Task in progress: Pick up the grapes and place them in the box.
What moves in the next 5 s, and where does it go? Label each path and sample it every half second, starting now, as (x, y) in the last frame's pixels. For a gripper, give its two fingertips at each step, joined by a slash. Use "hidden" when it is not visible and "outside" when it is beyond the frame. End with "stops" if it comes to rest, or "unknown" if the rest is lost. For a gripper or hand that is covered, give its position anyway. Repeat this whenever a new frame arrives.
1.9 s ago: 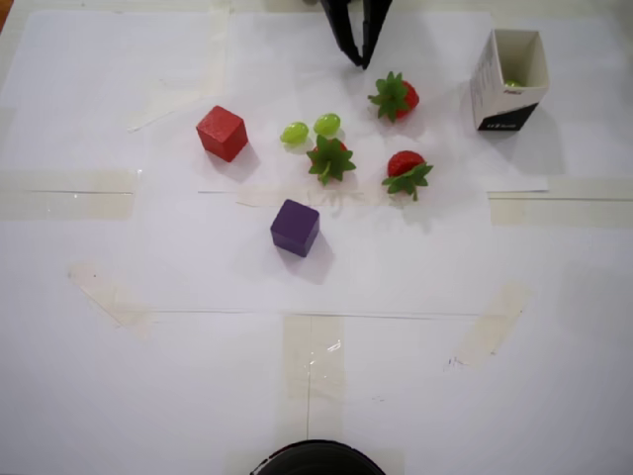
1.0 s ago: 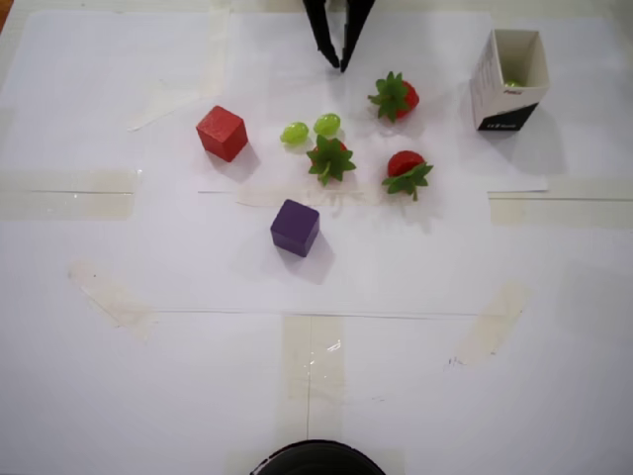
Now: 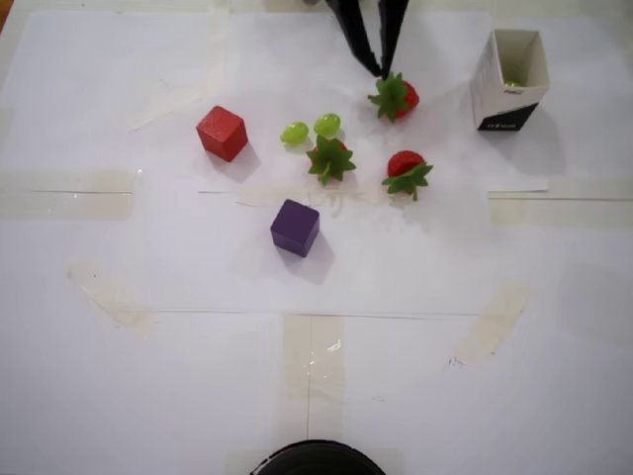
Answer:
red strawberry with green leaves: (330, 158) (330, 158) (330, 158) (330, 158) (330, 158) (330, 158) (331, 158) (332, 158) (334, 157) (339, 157) (343, 156)
black robot gripper: (378, 75)/(385, 79) (367, 66)/(374, 71) (356, 57)/(362, 62) (345, 48)/(351, 53) (342, 74)/(349, 79) (336, 98)/(347, 100) (328, 117)/(349, 116) (324, 134)/(355, 132) (321, 146)/(359, 142) (317, 136)/(351, 132) (313, 126)/(344, 121)

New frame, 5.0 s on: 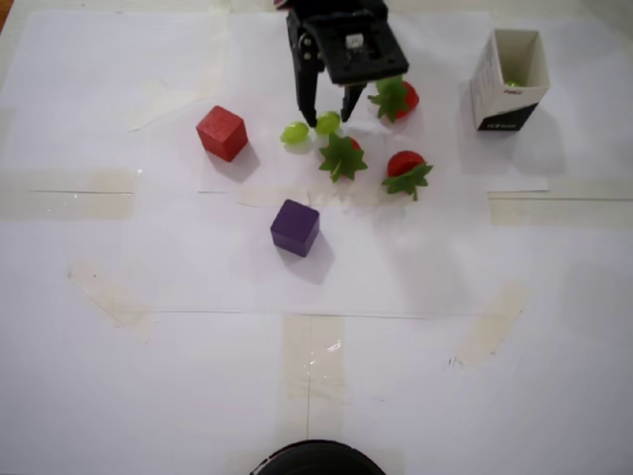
green grape: (327, 123) (331, 125) (333, 127) (356, 119) (433, 66) (510, 13) (511, 44) (512, 69) stops
black robot gripper: (313, 126)/(344, 121) (309, 133)/(345, 127) (314, 134)/(346, 129) (344, 121)/(365, 117) (419, 71)/(440, 62) (494, 20)/(515, 6) (496, 38)/(527, 17) (479, 52)/(518, 27) (381, 58)/(427, 41) (295, 92)/(334, 84) (268, 109)/(319, 102)

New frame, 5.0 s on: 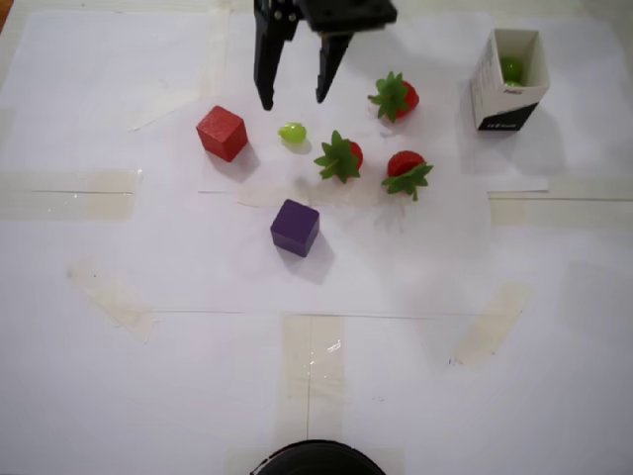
green grape: (293, 133) (293, 133) (293, 133) (293, 132) (294, 132) (300, 127) (302, 125) (301, 122) (304, 114) (307, 106) (348, 84)
black robot gripper: (268, 109)/(319, 102) (270, 128)/(321, 120) (268, 136)/(318, 128) (270, 141)/(316, 133) (278, 141)/(316, 133) (287, 139)/(316, 134) (278, 140)/(316, 134) (275, 138)/(316, 132) (293, 132)/(316, 129) (304, 129)/(316, 128) (317, 105)/(325, 107)

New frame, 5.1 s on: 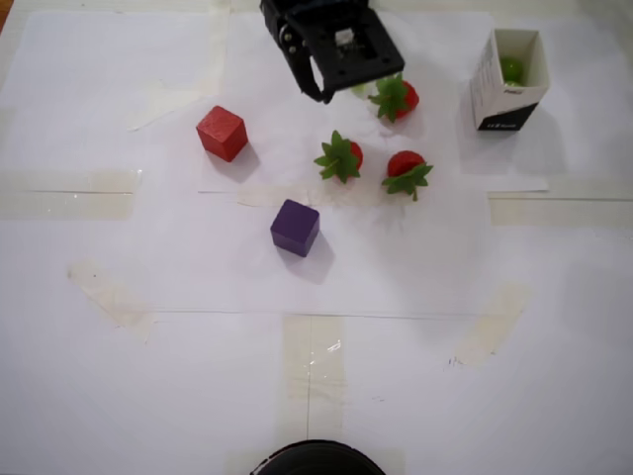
green grape: (356, 79) (360, 104) (356, 96) (355, 98) (354, 100) (348, 89) (340, 69) (410, 5) (527, 8) (553, 36) (530, 63)
black robot gripper: (319, 100)/(326, 103) (324, 56)/(357, 46) (327, 97)/(371, 81) (331, 106)/(369, 92) (336, 110)/(367, 100) (333, 97)/(361, 88) (325, 75)/(350, 66) (392, 11)/(415, 2) (507, 17)/(530, 4) (529, 47)/(554, 24) (492, 61)/(530, 35)

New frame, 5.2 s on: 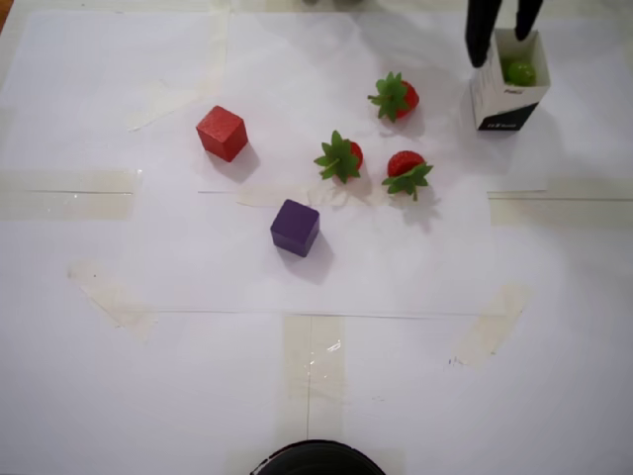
black robot gripper: (478, 66)/(520, 40) (404, 54)/(426, 45) (343, 49)/(349, 54) (335, 68)/(341, 73) (335, 71)/(341, 76) (332, 70)/(338, 74) (324, 70)/(330, 74) (324, 63)/(330, 68) (324, 63)/(330, 68) (330, 60)/(335, 65) (334, 59)/(340, 64)

